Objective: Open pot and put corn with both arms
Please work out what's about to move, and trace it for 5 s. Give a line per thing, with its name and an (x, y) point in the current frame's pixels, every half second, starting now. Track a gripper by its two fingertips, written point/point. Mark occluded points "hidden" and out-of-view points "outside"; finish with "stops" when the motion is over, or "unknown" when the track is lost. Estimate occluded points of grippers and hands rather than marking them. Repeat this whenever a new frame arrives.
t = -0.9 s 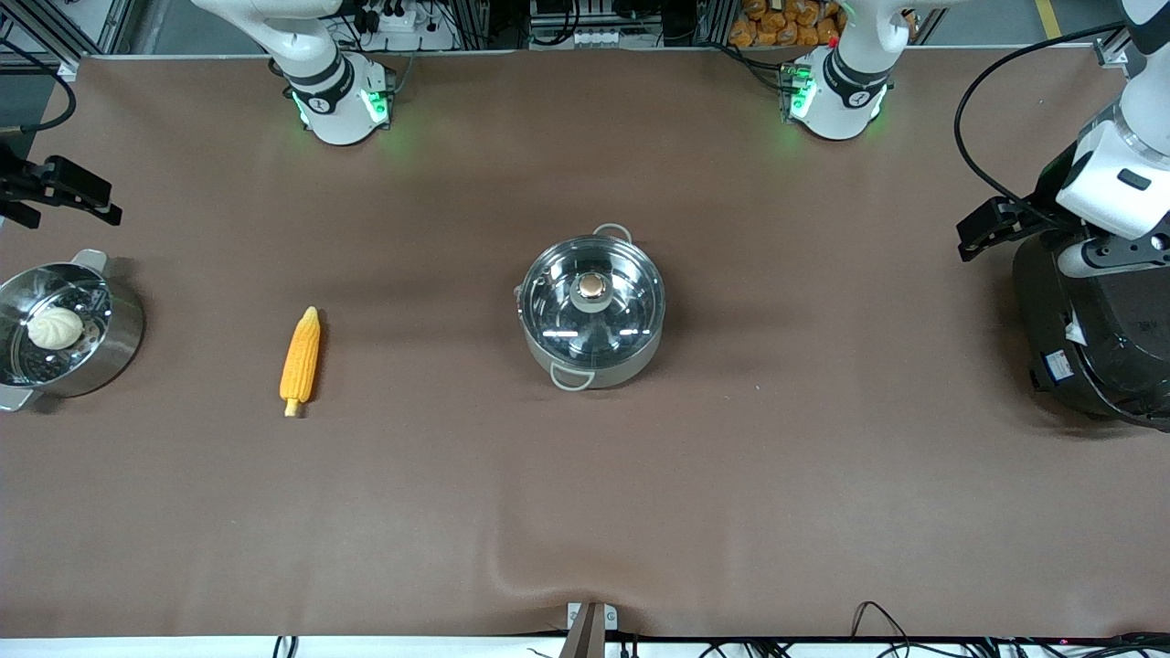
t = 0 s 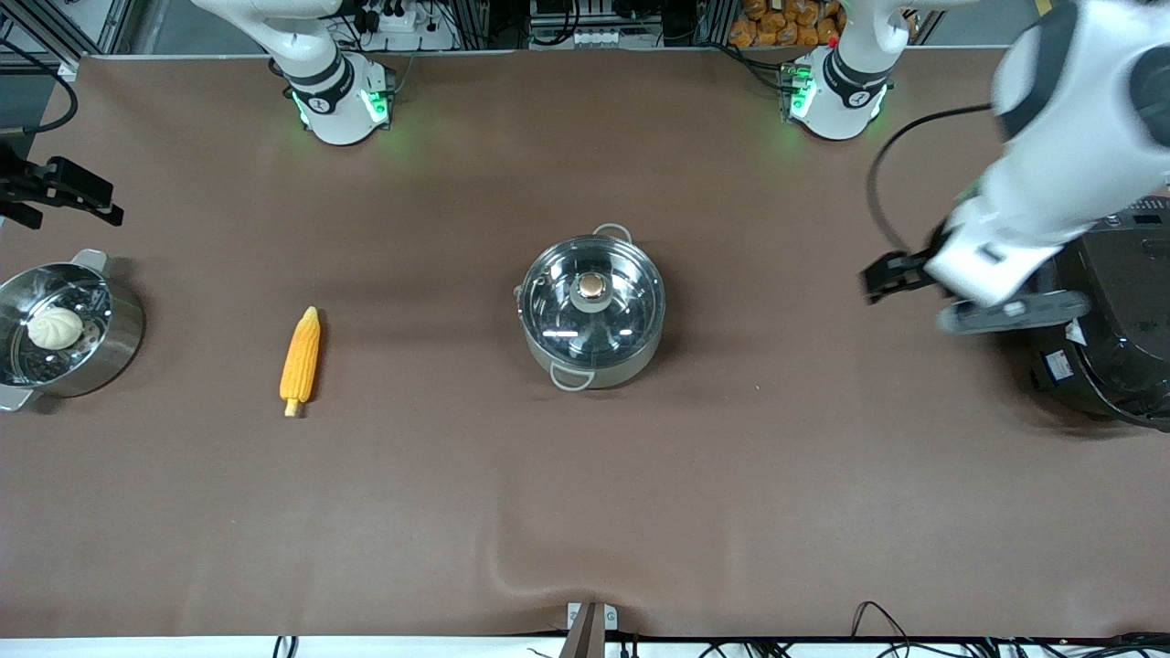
yellow corn cob: (300, 360) (300, 360) (300, 360) (300, 360) (300, 360) (306, 359) (334, 352) (366, 345) (472, 313) (525, 318) (557, 303)
glass pot lid with knob: (590, 298) (590, 298) (590, 298) (590, 298) (590, 298) (599, 300) (637, 310) (681, 321) (841, 368) (850, 380) (854, 380)
robot's left gripper: (878, 297)/(947, 290) (688, 309)/(747, 288) (580, 309)/(628, 284) (573, 306)/(620, 280) (573, 307)/(614, 284) (579, 305)/(604, 291) (580, 305)/(605, 292) (674, 324)/(702, 309) (840, 375)/(870, 364) (849, 387)/(874, 380) (855, 384)/(879, 377)
robot's right gripper: (42, 221)/(118, 219) (98, 238)/(166, 234) (211, 314)/(266, 308) (275, 362)/(322, 355) (277, 368)/(324, 362) (290, 368)/(312, 365) (282, 363)/(303, 360) (355, 354)/(378, 352) (460, 323)/(483, 317) (509, 333)/(531, 327) (549, 305)/(571, 300)

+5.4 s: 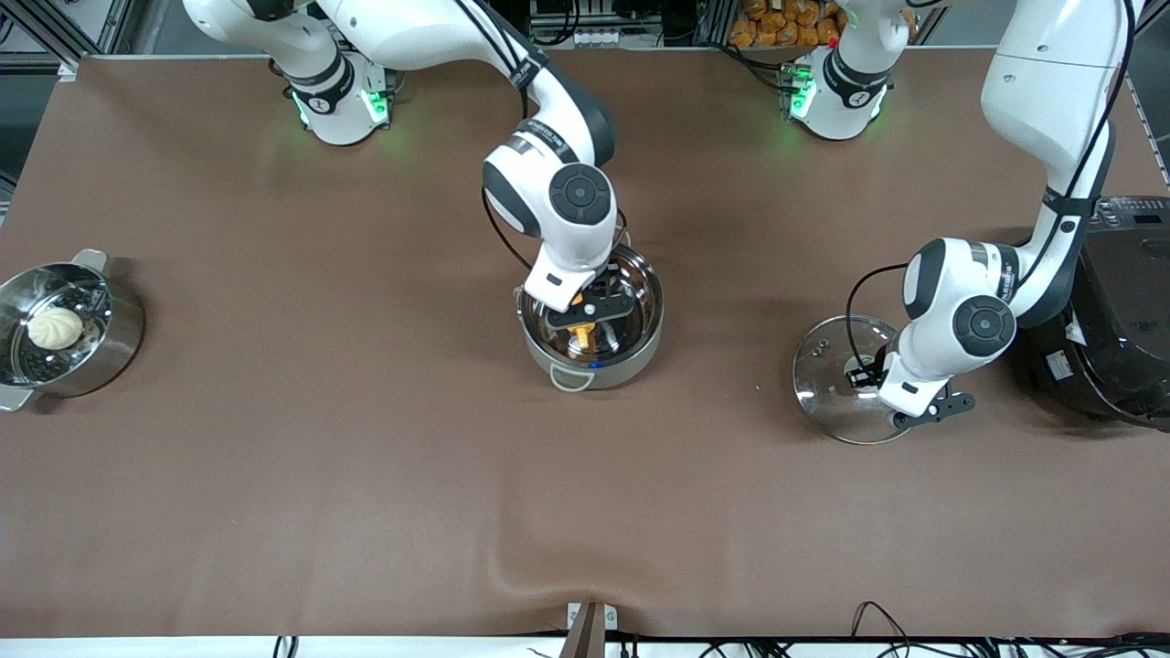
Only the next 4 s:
robot's left gripper: (856, 384)/(881, 377) (853, 391)/(895, 379) (919, 410)/(973, 390) (952, 351)/(1021, 333) (971, 296)/(1046, 284) (960, 266)/(1036, 255) (952, 252)/(1026, 243) (966, 239)/(1041, 230) (969, 238)/(1045, 229)
robot's right gripper: (563, 298)/(584, 294) (569, 308)/(590, 304) (557, 311)/(603, 302) (473, 330)/(530, 324) (279, 361)/(341, 355) (143, 300)/(210, 296) (75, 247)/(146, 244) (87, 242)/(160, 237) (84, 236)/(157, 230)

